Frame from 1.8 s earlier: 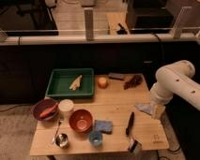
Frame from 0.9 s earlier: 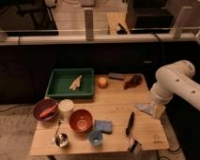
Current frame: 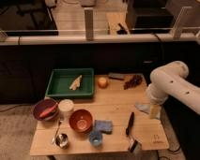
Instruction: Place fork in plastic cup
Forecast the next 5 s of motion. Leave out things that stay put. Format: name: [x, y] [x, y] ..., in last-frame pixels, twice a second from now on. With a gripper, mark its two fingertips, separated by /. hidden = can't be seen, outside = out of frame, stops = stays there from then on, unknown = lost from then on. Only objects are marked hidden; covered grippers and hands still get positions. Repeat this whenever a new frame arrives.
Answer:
robot's right gripper: [150, 116]/[144, 94] [140, 115]/[134, 93] [130, 115]/[123, 93] [120, 115]/[113, 93] [116, 113]/[107, 92] [112, 112]/[103, 92] [109, 110]/[99, 91] [108, 108]/[97, 89] [106, 106]/[95, 87] [106, 104]/[94, 86] [106, 103]/[95, 86]

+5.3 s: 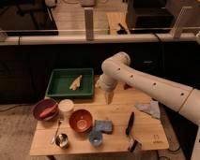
robot's right gripper: [107, 102]/[95, 85] [107, 102]/[94, 85] [106, 102]/[92, 86] [103, 102]/[89, 86] [101, 103]/[86, 87] [99, 104]/[83, 89] [97, 105]/[80, 91] [95, 107]/[77, 94] [93, 110]/[74, 99] [92, 113]/[73, 102] [91, 116]/[71, 107]

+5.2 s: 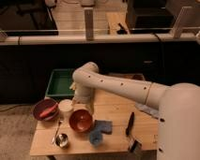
robot's right gripper: [90, 114]/[70, 106] [83, 109]/[62, 101] [74, 111]/[52, 105] [66, 114]/[43, 110] [60, 119]/[40, 116] [54, 119]/[49, 118] [53, 114]/[52, 114] [54, 113]/[52, 113] [56, 113]/[51, 112] [62, 116]/[44, 112] [63, 120]/[41, 116]

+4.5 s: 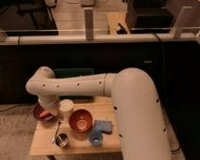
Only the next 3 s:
robot's right gripper: [62, 116]/[44, 112] [63, 120]/[41, 116] [60, 125]/[40, 122] [61, 128]/[43, 125] [64, 131]/[46, 128] [64, 131]/[48, 128] [62, 130]/[51, 129]

